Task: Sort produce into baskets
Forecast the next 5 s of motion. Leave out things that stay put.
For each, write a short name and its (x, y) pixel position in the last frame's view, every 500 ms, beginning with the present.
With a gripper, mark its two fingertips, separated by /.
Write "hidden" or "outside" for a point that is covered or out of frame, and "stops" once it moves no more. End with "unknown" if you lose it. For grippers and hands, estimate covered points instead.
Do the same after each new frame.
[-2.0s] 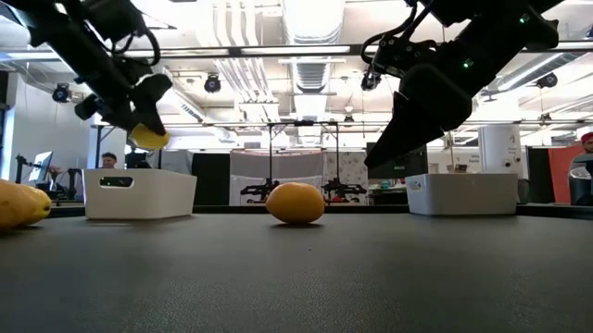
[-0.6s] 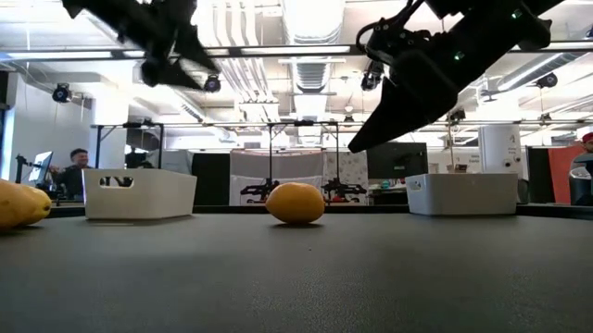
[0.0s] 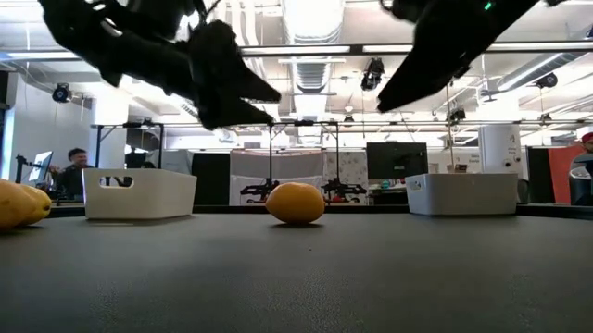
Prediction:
orange citrus fruit: (296, 203) (296, 203) (275, 178) (255, 153) (191, 145) (145, 163) (129, 192) (127, 197) stops
left gripper: (281, 97)/(274, 121) (307, 170)/(299, 175) (288, 164)/(276, 163) (270, 158)/(252, 151) (208, 158)/(186, 149) (162, 172)/(135, 165) (144, 194)/(114, 188) (197, 106)/(182, 117) (89, 147)/(83, 139) (56, 177)/(40, 171) (29, 202)/(8, 196)
right gripper: (381, 112)/(378, 97) (407, 104)/(411, 78) (413, 107)/(413, 90) (418, 111)/(415, 102) (420, 113)/(415, 107) (420, 114)/(416, 108) (422, 115)/(417, 109) (420, 114)/(415, 108) (420, 114)/(415, 108) (398, 118)/(393, 112) (380, 120)/(375, 114)

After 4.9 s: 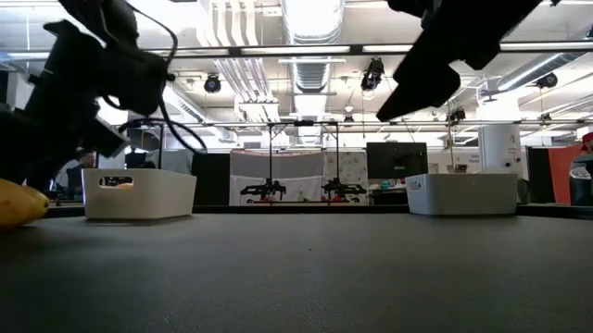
yellow lemon: (20, 204) (31, 203) (117, 125) hidden hidden hidden hidden hidden hidden hidden hidden
left gripper: (30, 202)/(5, 196) (24, 203)/(22, 196) (117, 133)/(120, 125) (125, 125)/(131, 113) (133, 117)/(141, 101) (142, 109)/(151, 90) (113, 82)/(113, 58) (107, 92)/(109, 70) (96, 103)/(100, 82) outside outside
right gripper: (381, 121)/(376, 116) (377, 114)/(372, 108) (376, 114)/(372, 108) (376, 113)/(372, 96) (375, 113)/(373, 84) (374, 113)/(373, 71) (357, 77)/(360, 19) (342, 44)/(347, 0) (330, 14)/(338, 0) outside outside

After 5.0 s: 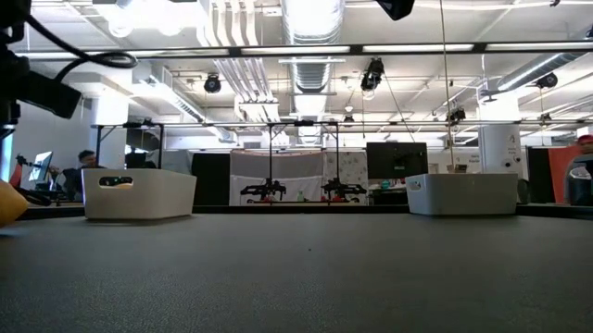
yellow-orange mango: (0, 203) (10, 174) (66, 147) (114, 177) (129, 195) (128, 197) (128, 197) (128, 197) hidden hidden (128, 197)
left gripper: outside (2, 168)/(11, 159) (69, 154)/(69, 145) (124, 179)/(112, 174) (150, 163)/(132, 160) (45, 156)/(26, 149) (4, 183)/(0, 170) outside outside outside outside

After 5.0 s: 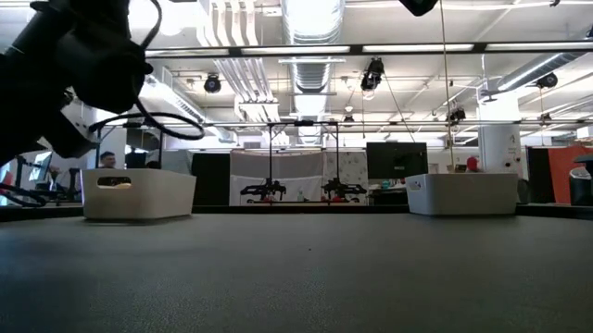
left gripper: outside outside (35, 229)/(16, 230) (42, 205)/(26, 205) outside outside outside outside outside outside outside
right gripper: outside outside outside outside outside (373, 16)/(380, 0) (397, 44)/(404, 0) (407, 62)/(414, 0) (405, 62)/(412, 0) (402, 58)/(410, 0) (400, 54)/(407, 0)

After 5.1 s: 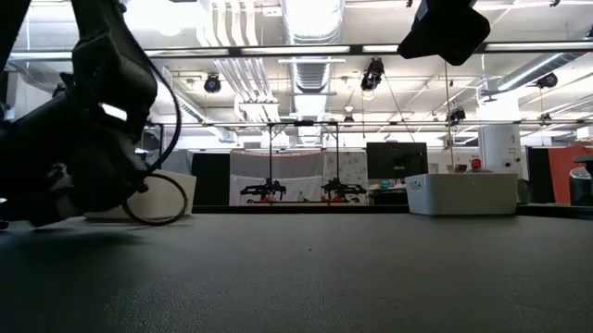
dark purple eggplant: (0, 224) (14, 223) (29, 222) (32, 222) (186, 224) (224, 225) stops
reddish-purple eggplant: hidden hidden (13, 220) (13, 220) (20, 221) (15, 219) (46, 219) (88, 219) (148, 220) (219, 220) (219, 220)
left gripper: outside outside (31, 209)/(26, 206) (47, 228)/(40, 225) (107, 198)/(102, 196) (24, 218)/(23, 215) (36, 217)/(35, 213) (81, 206)/(78, 203) (141, 198)/(136, 195) (211, 182)/(208, 179) (215, 134)/(213, 130)
right gripper: (399, 53)/(407, 0) (398, 55)/(406, 0) (397, 56)/(405, 0) (402, 55)/(409, 0) (402, 56)/(408, 0) (401, 56)/(408, 0) (397, 51)/(404, 0) (392, 43)/(399, 0) (380, 28)/(387, 0) (347, 32)/(349, 7) (263, 136)/(265, 103)

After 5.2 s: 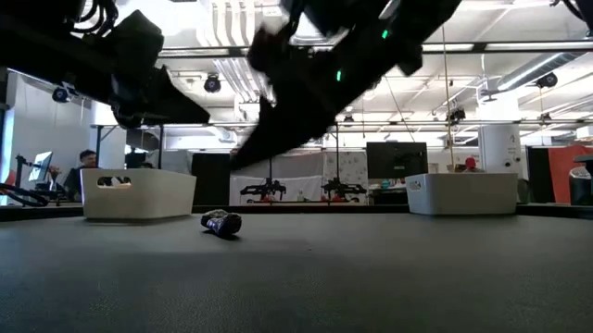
dark purple eggplant: (224, 225) (212, 224) (236, 208) (260, 193) (274, 183) hidden hidden hidden hidden hidden hidden
reddish-purple eggplant: (219, 220) (214, 220) (239, 219) (265, 219) (281, 219) (285, 221) stops
left gripper: (209, 119)/(208, 115) (211, 128)/(209, 123) (216, 111)/(213, 110) (221, 93)/(216, 97) (224, 83)/(218, 89) (225, 82)/(218, 89) (226, 80)/(220, 87) (229, 74)/(224, 77) (231, 68)/(228, 66) (236, 50)/(235, 45) (247, 10)/(246, 6)
right gripper: (229, 170)/(232, 157) (200, 228)/(194, 218) (223, 215)/(220, 207) (245, 202)/(246, 195) (293, 194)/(295, 188) (379, 192)/(377, 188) (441, 188)/(436, 183) (405, 171)/(399, 162) (368, 153)/(363, 140) (324, 144)/(317, 129) (280, 158)/(267, 149)

